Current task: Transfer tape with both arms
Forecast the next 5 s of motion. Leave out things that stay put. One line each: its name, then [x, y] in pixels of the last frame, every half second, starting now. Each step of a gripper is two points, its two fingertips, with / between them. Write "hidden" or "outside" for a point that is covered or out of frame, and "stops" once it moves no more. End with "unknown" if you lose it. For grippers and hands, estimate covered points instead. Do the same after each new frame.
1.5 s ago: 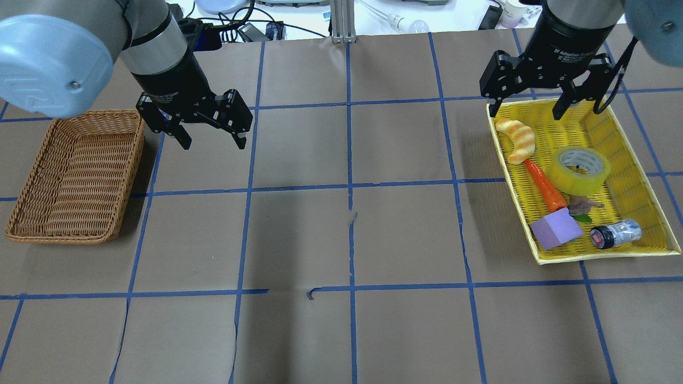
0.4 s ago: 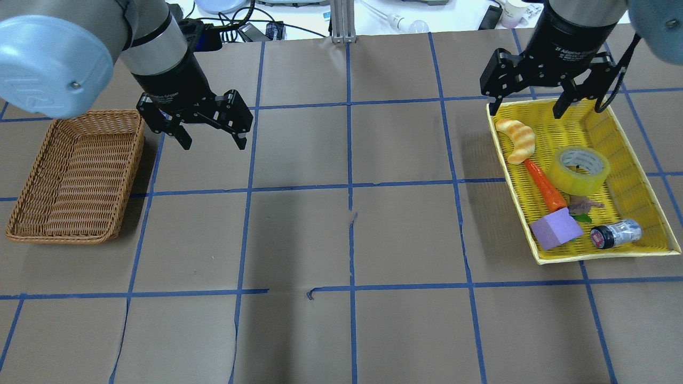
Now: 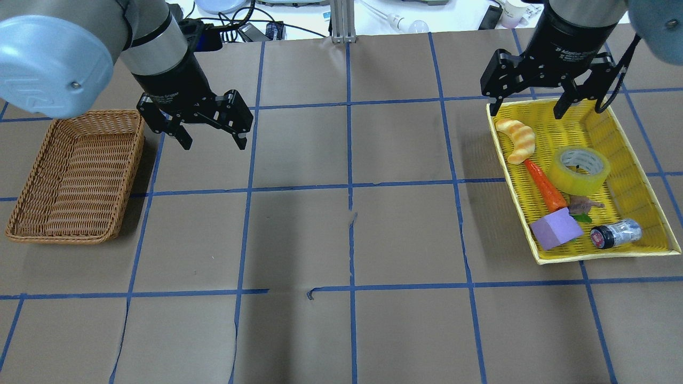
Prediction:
yellow tape roll: [579, 170] [579, 170] [579, 170] [579, 170] [579, 170] [580, 170] [580, 172] [590, 179] [592, 155] [539, 135] [452, 148]
robot's right gripper: [494, 112]/[553, 114] [494, 113]/[553, 116] [496, 112]/[555, 115] [526, 121]/[580, 125] [541, 146]/[586, 140] [542, 166]/[583, 156] [545, 179]/[584, 170] [561, 181]/[572, 179] [567, 155]/[577, 153] [506, 126]/[517, 126] [387, 151]/[397, 154]

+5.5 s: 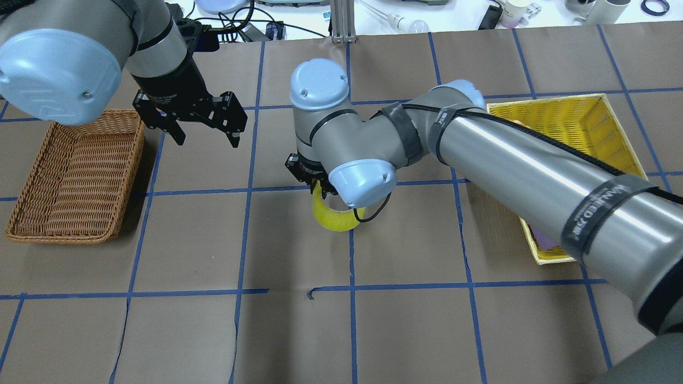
yellow tape roll: [338, 206] [315, 234] [309, 234] [309, 234] [309, 234] [309, 234] [309, 234] [308, 227] [299, 213] [244, 179] [118, 169]
robot's left gripper: [184, 141]/[234, 143] [186, 144]/[236, 145] [186, 141]/[236, 143] [208, 155]/[256, 155] [257, 194]/[300, 195] [265, 217]/[305, 219] [270, 218]/[308, 220] [279, 222]/[303, 222] [276, 215]/[285, 214] [180, 167]/[189, 167] [73, 175]/[82, 175]
robot's right gripper: [316, 192]/[325, 195] [297, 220]/[305, 223] [296, 195]/[324, 205] [375, 142]/[419, 150] [427, 131]/[475, 134] [467, 124]/[519, 127] [478, 119]/[531, 122] [480, 124]/[535, 126] stops

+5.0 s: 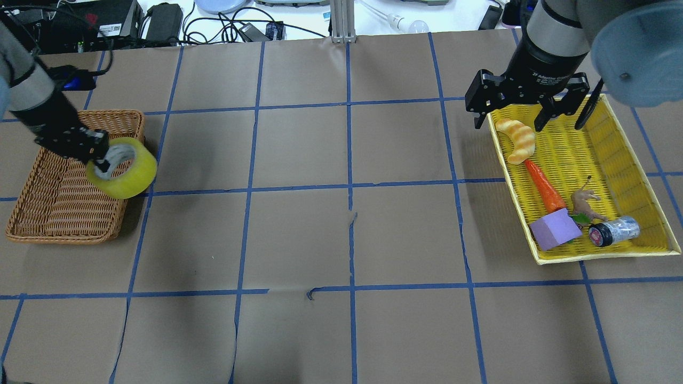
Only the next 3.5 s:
yellow tape roll: [122, 167] [85, 187] [72, 191] [79, 186] stops
robot's left gripper: [80, 173]/[89, 173] [43, 194]/[52, 194] [48, 189]/[57, 190] [57, 180]/[66, 180] [54, 142]/[90, 146] [132, 121]/[173, 119] [200, 130]/[246, 123] [187, 125]/[238, 117]

